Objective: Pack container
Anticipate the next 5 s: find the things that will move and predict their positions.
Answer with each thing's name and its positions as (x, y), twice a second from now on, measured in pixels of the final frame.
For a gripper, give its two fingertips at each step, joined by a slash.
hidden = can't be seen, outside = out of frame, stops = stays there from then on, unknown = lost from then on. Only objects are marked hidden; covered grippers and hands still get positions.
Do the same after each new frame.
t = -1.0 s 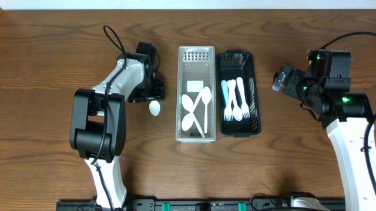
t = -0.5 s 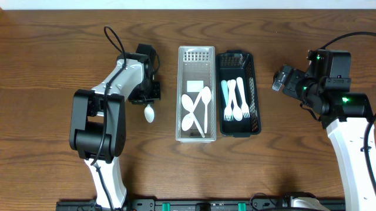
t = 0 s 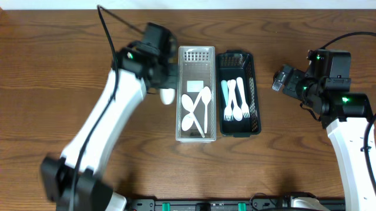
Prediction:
white plastic spoon: (166, 84) (190, 100) (197, 105) stops
robot's left gripper: (167, 79)/(168, 79) (192, 92)/(205, 96) (174, 84)/(205, 90) (161, 79)/(197, 87) (135, 68)/(175, 83) (58, 84)/(104, 81) (71, 118)/(107, 110) (86, 131)/(118, 124) (89, 133)/(120, 127) stops

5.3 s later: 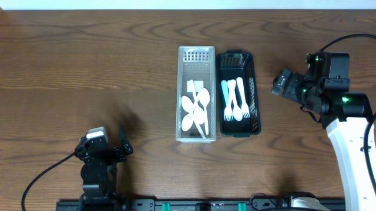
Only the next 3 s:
robot's right gripper: (275, 79)/(303, 91) (297, 76)/(335, 80) (286, 120)/(321, 120) (279, 132)/(311, 133) stops

